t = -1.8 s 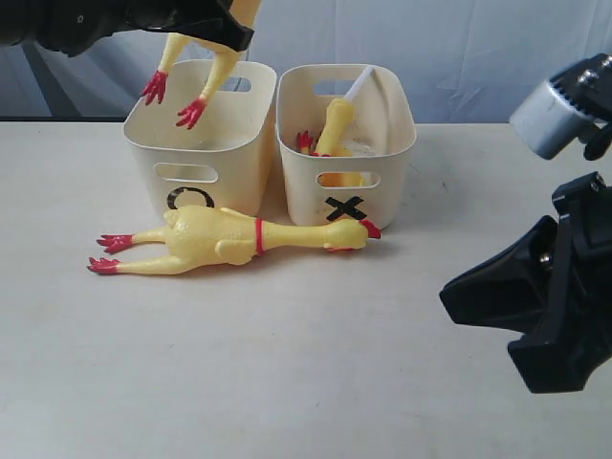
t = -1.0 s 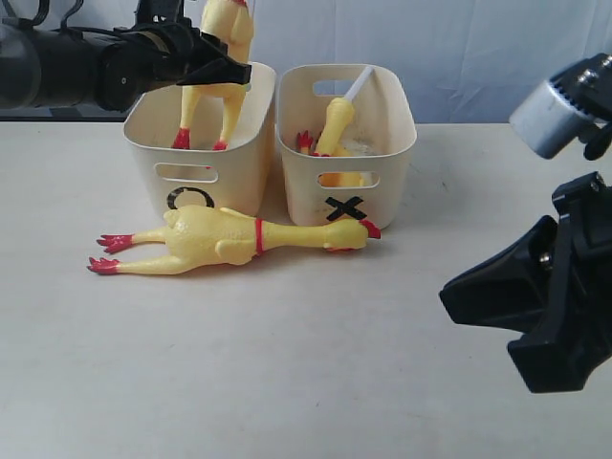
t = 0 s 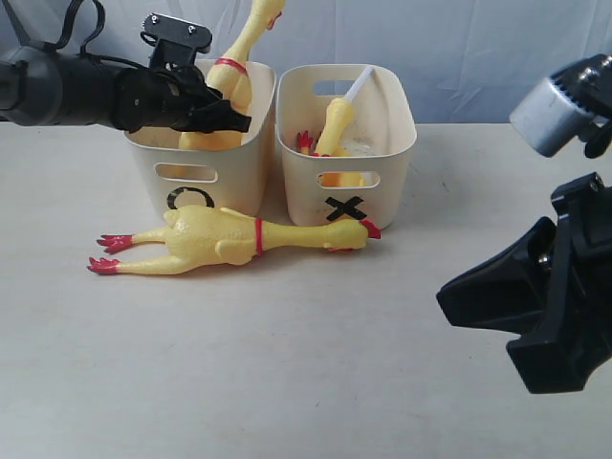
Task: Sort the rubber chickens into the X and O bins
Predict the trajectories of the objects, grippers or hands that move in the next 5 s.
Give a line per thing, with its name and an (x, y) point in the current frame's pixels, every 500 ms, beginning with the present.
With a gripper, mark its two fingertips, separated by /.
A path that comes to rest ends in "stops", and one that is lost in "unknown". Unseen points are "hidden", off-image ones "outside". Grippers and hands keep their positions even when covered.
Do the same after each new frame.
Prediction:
robot's left gripper: (202, 104)/(221, 110) (202, 109)/(220, 115) (198, 105)/(225, 114) (195, 78)/(225, 88) (164, 35)/(198, 51) (167, 137)/(189, 157) (212, 199)/(214, 229) (250, 199)/(249, 230) (259, 203)/(261, 232) (277, 190)/(281, 228) (282, 198)/(284, 237)
robot's right gripper: (451, 305)/(451, 304) (451, 305)/(451, 304) (451, 305)/(451, 304) (451, 305)/(451, 305) (451, 305)/(451, 305) (450, 302)/(450, 302) (449, 298)/(449, 298) (448, 296)/(449, 295) stops

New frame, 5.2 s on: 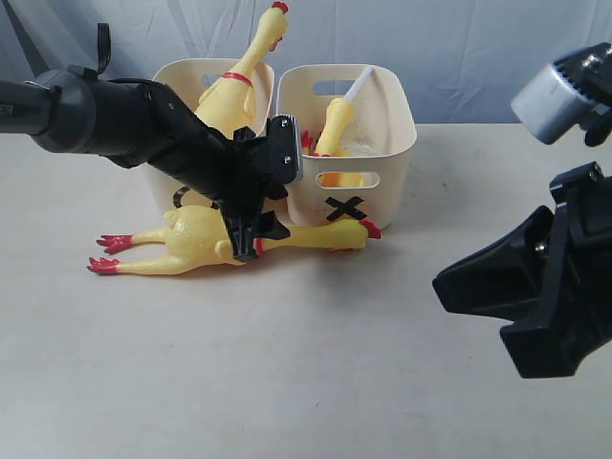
yellow rubber chicken: (227, 240) (227, 240) (227, 240) (227, 240) (227, 240) (218, 247) (193, 268) (144, 240) (98, 181) (93, 64) (99, 2)
robot's left gripper: (282, 198)/(284, 237) (278, 219)/(276, 248) (290, 207)/(292, 236) (284, 208)/(284, 256) (285, 215)/(284, 262) (274, 236)/(274, 272) (250, 269)/(249, 287) (226, 277)/(228, 293) (152, 146)/(162, 162) outside outside

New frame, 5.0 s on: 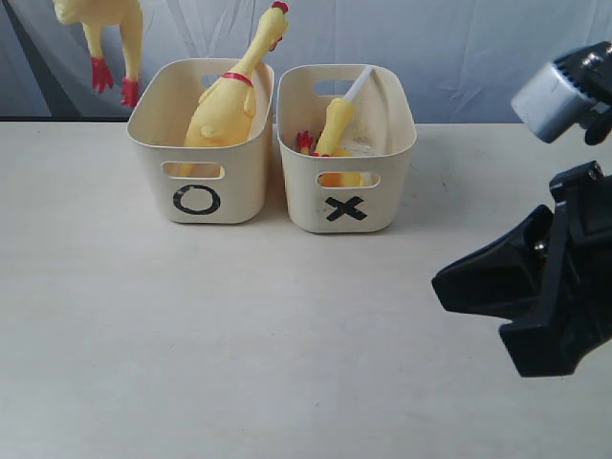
yellow rubber chicken: (99, 2) (132, 10) (134, 13) (154, 13) (128, 16) (138, 39) (153, 61) (167, 79) (170, 87) stops
robot's left gripper: outside outside outside outside outside outside outside (160, 11)/(172, 14) (166, 21)/(178, 22) (164, 28)/(185, 29) (155, 33)/(190, 34)

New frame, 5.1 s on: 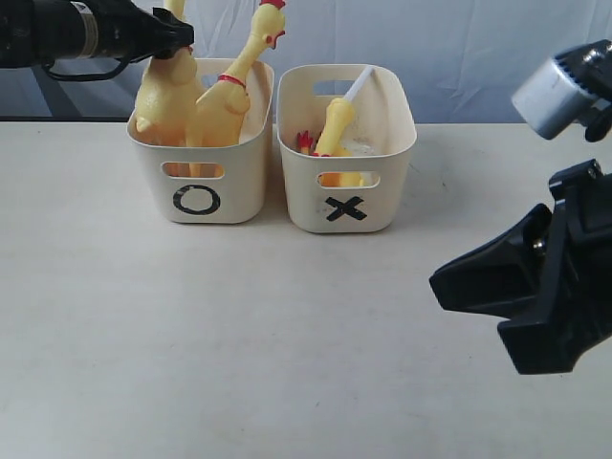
robot's left gripper: (153, 29)/(188, 32) (148, 7)/(184, 10) (162, 40)/(196, 40) (167, 54)/(200, 53) (168, 50)/(201, 49) outside (151, 1)/(151, 1) (87, 41)/(87, 41) outside outside outside
robot's right gripper: (444, 290)/(444, 290) (444, 290)/(444, 290) (444, 290)/(444, 290) (444, 290)/(444, 290) (444, 290)/(444, 290) (444, 290)/(444, 290) (444, 288)/(444, 288) (442, 288)/(442, 288) (467, 257)/(468, 257) outside outside

